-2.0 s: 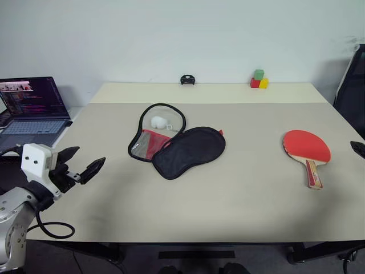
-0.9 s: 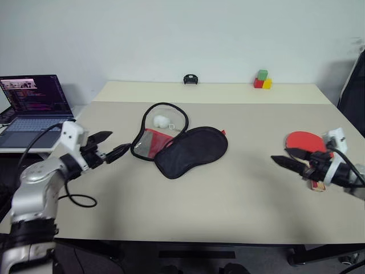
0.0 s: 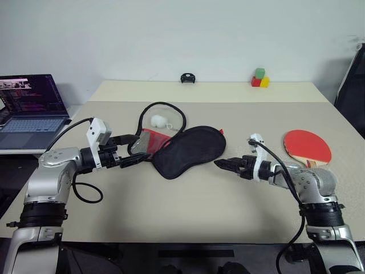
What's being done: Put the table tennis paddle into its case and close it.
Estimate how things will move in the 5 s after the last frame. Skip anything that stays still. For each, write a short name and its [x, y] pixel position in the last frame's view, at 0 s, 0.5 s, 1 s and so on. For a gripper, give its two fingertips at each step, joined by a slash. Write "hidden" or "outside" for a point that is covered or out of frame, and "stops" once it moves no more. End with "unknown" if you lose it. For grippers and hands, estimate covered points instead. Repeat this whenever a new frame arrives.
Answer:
red and black paddle case: [175, 143] [174, 140] [173, 138] [171, 141] [174, 141] [185, 151] [190, 159] [206, 155] [210, 150] [217, 148] [219, 149]
white plush zipper charm: [159, 122] [157, 121] [156, 121] [153, 121] [155, 122] [169, 124] [172, 131] [179, 134] [180, 134] [185, 134] [185, 134]
left gripper: [140, 137]/[151, 154] [139, 137]/[151, 154] [140, 138]/[151, 155] [141, 137]/[152, 155] [141, 138]/[152, 155] [151, 139]/[161, 158] [156, 140]/[165, 160] [157, 142]/[167, 160] [163, 142]/[172, 161] [167, 142]/[175, 161] [171, 141]/[179, 161]
right gripper: [213, 162]/[222, 160] [193, 162]/[200, 160] [182, 147]/[188, 153] [185, 155]/[189, 154] [192, 152]/[195, 152] [209, 164]/[212, 163] [214, 170]/[217, 169] [238, 162]/[241, 160] [244, 154]/[247, 153] [250, 151]/[253, 150] [252, 147]/[255, 146]

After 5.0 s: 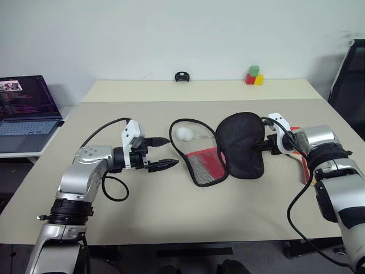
red table tennis paddle: [303, 151] [303, 151] [303, 151] [303, 151] [303, 151] [303, 151] [303, 152] [304, 146] [306, 135] [253, 133] [245, 140]
left gripper: [171, 141]/[179, 161] [173, 140]/[181, 160] [179, 139]/[186, 160] [192, 135]/[199, 155] [201, 137]/[208, 158] [201, 138]/[208, 158] [201, 138]/[208, 158] [198, 139]/[205, 159] [193, 142]/[200, 162] stops
right gripper: [252, 147]/[255, 146] [261, 137]/[263, 137] [248, 155]/[255, 145] [261, 130]/[269, 127] [298, 150]/[313, 147] [294, 157]/[312, 155] [293, 163]/[310, 160] [297, 159]/[310, 157] [303, 151]/[313, 150] [255, 151]/[264, 149] [245, 155]/[256, 152]

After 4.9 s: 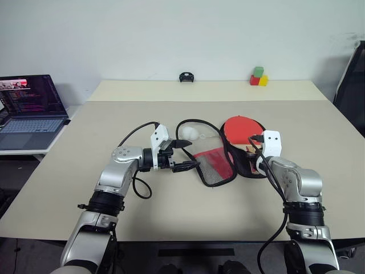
red and black paddle case: [222, 150] [222, 150] [222, 150] [222, 150] [232, 147] [241, 143] [246, 142] [246, 145] [246, 147] [243, 146] [239, 145]
red table tennis paddle: [245, 140] [244, 142] [244, 142] [244, 142] [246, 142] [248, 143] [247, 143] [246, 142] [244, 142] [242, 142] [237, 142]
left gripper: [193, 143]/[201, 163] [193, 143]/[201, 163] [180, 143]/[190, 160] [167, 143]/[179, 158] [190, 134]/[203, 149] [214, 126]/[228, 140] [216, 118]/[229, 135] [200, 124]/[213, 141] [186, 128]/[200, 146] [185, 128]/[197, 146] [172, 142]/[182, 160]
right gripper: [246, 155]/[256, 153] [239, 152]/[257, 150] [237, 141]/[257, 132] [237, 152]/[250, 134] [244, 147]/[258, 129] [252, 142]/[266, 124] [256, 144]/[271, 131] [256, 148]/[273, 140] [256, 150]/[273, 147] [253, 150]/[261, 149] [248, 151]/[253, 150]

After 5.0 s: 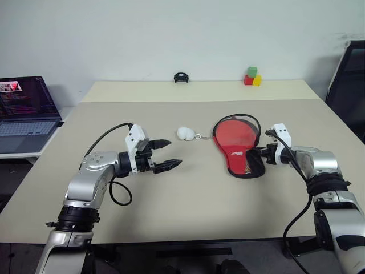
red and black paddle case: [239, 145] [228, 162] [216, 179] [219, 187] [222, 194] stops
red table tennis paddle: [237, 142] [226, 158] [214, 174] [217, 181] [220, 187] stops
white plush zipper charm: [186, 134] [186, 135] [186, 136] [187, 142] [189, 147] stops
left gripper: [172, 142]/[182, 160] [172, 155]/[181, 175] [172, 168]/[180, 190] [173, 177]/[178, 200] [173, 183]/[177, 208] [174, 183]/[178, 208] [175, 177]/[180, 201] [168, 154]/[179, 172] [173, 150]/[185, 165] [179, 146]/[191, 158] [185, 143]/[196, 152]
right gripper: [248, 151]/[253, 150] [236, 168]/[241, 167] [224, 185]/[229, 184] [227, 194]/[232, 193] [232, 201]/[237, 200] [232, 200]/[245, 197] [230, 193]/[245, 184] [212, 172]/[225, 155] [208, 175]/[221, 159] [203, 179]/[217, 163] [200, 182]/[214, 166]

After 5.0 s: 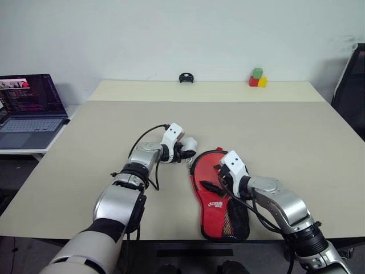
red and black paddle case: [220, 194] [220, 194] [221, 194] [222, 195] [223, 196] [223, 197] [225, 197] stops
red table tennis paddle: [218, 187] [219, 187] [220, 189] [221, 190] [221, 191] [222, 191] [223, 191] stops
white plush zipper charm: [189, 146] [192, 145] [200, 143] [205, 142] hidden hidden hidden [243, 150] [243, 149] stops
left gripper: [185, 143]/[196, 152] [190, 145]/[196, 150] [197, 144]/[203, 148] [208, 142]/[213, 145] [225, 148]/[229, 152] [230, 151]/[236, 157] [214, 148]/[222, 159] [198, 146]/[207, 161] [202, 150]/[210, 170] [217, 160]/[224, 182] [222, 165]/[227, 188]
right gripper: [200, 182]/[214, 166] [203, 181]/[218, 166] [206, 186]/[221, 171] [204, 190]/[221, 176] [202, 195]/[220, 180] [201, 197]/[219, 183] [205, 197]/[221, 182] [208, 197]/[223, 182] [226, 185]/[240, 170] [235, 165]/[249, 152] [229, 141]/[245, 132]

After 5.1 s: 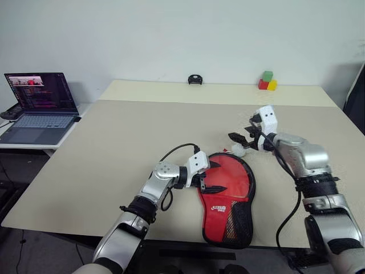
red and black paddle case: [227, 198] [225, 198] [225, 198] [227, 198] [230, 199] [232, 199] [235, 201] [238, 201] stops
red table tennis paddle: [225, 191] [223, 191] [223, 191] [225, 191] [228, 192] [231, 193] [234, 194] [236, 195] stops
white plush zipper charm: [241, 148] [238, 148] [238, 149] [252, 158] [269, 168] [276, 199] [281, 237] [283, 269] [258, 273] [251, 264] [249, 258]
left gripper: [221, 166]/[227, 188] [219, 166]/[225, 188] [221, 164]/[226, 187] [223, 165]/[229, 187] [225, 165]/[232, 188] [228, 166]/[235, 189] [232, 167]/[238, 190] [235, 168]/[241, 191] [241, 169]/[247, 192] stops
right gripper: [228, 135]/[244, 128] [225, 145]/[240, 140] [231, 146]/[240, 143] [244, 154]/[252, 151] [260, 164]/[267, 161] [269, 197]/[275, 193] [274, 237]/[281, 232] [277, 271]/[283, 265] [254, 271]/[260, 267] [247, 273]/[252, 251] [249, 208]/[259, 188]

